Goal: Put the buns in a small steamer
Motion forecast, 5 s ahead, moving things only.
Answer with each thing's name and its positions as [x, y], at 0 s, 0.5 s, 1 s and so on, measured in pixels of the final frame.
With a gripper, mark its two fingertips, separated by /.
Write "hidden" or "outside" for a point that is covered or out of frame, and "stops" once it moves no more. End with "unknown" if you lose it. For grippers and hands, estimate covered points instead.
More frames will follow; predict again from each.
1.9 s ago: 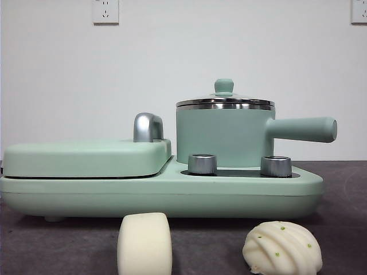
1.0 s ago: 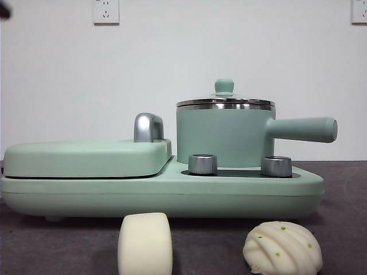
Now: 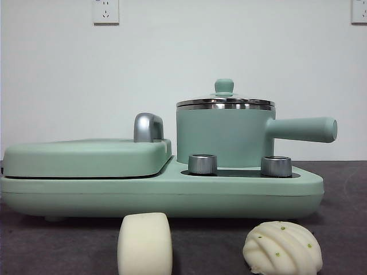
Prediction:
glass pot lid with green knob: [225, 97] [225, 97] [225, 97] [225, 97] [225, 97] [225, 97] [225, 97] [225, 97] [220, 91] [206, 73] [145, 62]
left gripper: outside outside outside [134, 26]/[169, 0] [146, 43]/[186, 5] [173, 64]/[215, 31] [197, 84]/[236, 64] [210, 93]/[239, 85] [210, 85]/[230, 81] [198, 63]/[215, 59] [139, 52]/[154, 50]

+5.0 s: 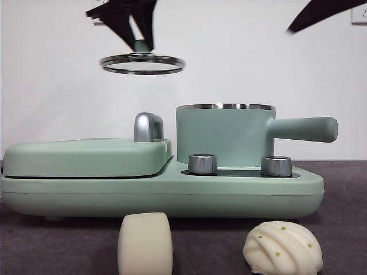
glass pot lid with green knob: [142, 61] [102, 66] [92, 68] stops
plain white bun: [144, 247] [145, 247] [149, 240] [156, 101] [209, 82] hidden hidden hidden hidden hidden hidden
left gripper: [136, 52]/[151, 50] [97, 57]/[112, 55] [87, 58]/[102, 57] stops
right gripper: [238, 0]/[290, 31] [108, 157]/[203, 175] [125, 230]/[169, 223] [138, 95]/[173, 95] [199, 82]/[221, 80] [199, 113]/[219, 113] [191, 104]/[223, 110] [188, 46]/[227, 63] [216, 68]/[284, 101] [234, 252]/[310, 234] [266, 253]/[304, 238]

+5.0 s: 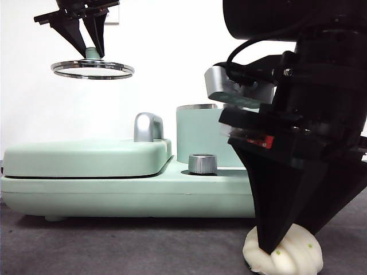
glass pot lid with green knob: [92, 68] [92, 68] [93, 68] [93, 68] [94, 68] [108, 66] [166, 58] [207, 65] [232, 60] [219, 83] [224, 94]
swirled bun with green specks: [283, 250] [258, 121] hidden hidden hidden hidden hidden hidden hidden hidden hidden
left gripper: [87, 58]/[102, 57] [87, 58]/[102, 57] [88, 58]/[103, 57] [88, 58]/[103, 57] [88, 58]/[104, 57] [102, 57]/[117, 56] [158, 47]/[175, 45] [194, 50]/[216, 49] [221, 50]/[240, 45] [210, 74]/[228, 71] [214, 88]/[232, 86]
right gripper: [267, 252]/[304, 238] [247, 118]/[276, 110] [233, 86]/[252, 84] [227, 114]/[248, 115] [218, 77]/[251, 82] outside outside outside outside outside outside

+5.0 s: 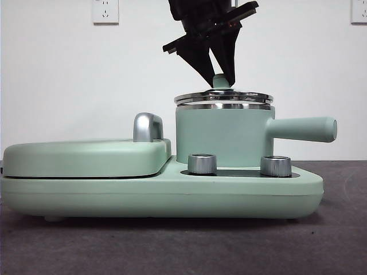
left gripper: [214, 88]/[232, 85] [217, 92]/[235, 89] [209, 81]/[244, 70] [171, 21]/[207, 12] outside outside outside outside outside outside outside

